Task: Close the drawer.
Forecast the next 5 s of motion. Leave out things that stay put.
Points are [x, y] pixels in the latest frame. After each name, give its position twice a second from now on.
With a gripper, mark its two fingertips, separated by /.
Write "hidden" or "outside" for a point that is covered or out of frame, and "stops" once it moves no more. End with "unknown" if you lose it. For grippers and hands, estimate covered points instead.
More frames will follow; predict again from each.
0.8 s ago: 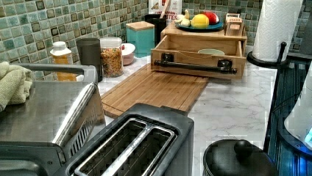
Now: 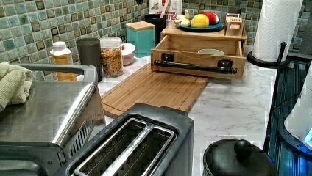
wooden drawer with black handle: [198, 56] [198, 56] [198, 56] [198, 56] [198, 56] [198, 56] [198, 56] [199, 56] [200, 54] [201, 50] [202, 47]
black robot gripper: outside outside [156, 35]/[155, 33] [162, 48]/[161, 46] [178, 63]/[177, 60] [182, 69]/[182, 66] [186, 75]/[186, 72] [189, 80]/[189, 77] [192, 78]/[192, 75] [195, 68]/[195, 66] [196, 61]/[196, 59]

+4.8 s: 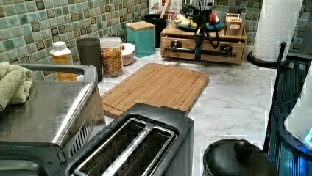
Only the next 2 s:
black robot gripper: [197, 61]/[197, 58] [194, 61]/[194, 59] [191, 62]/[191, 59] stops

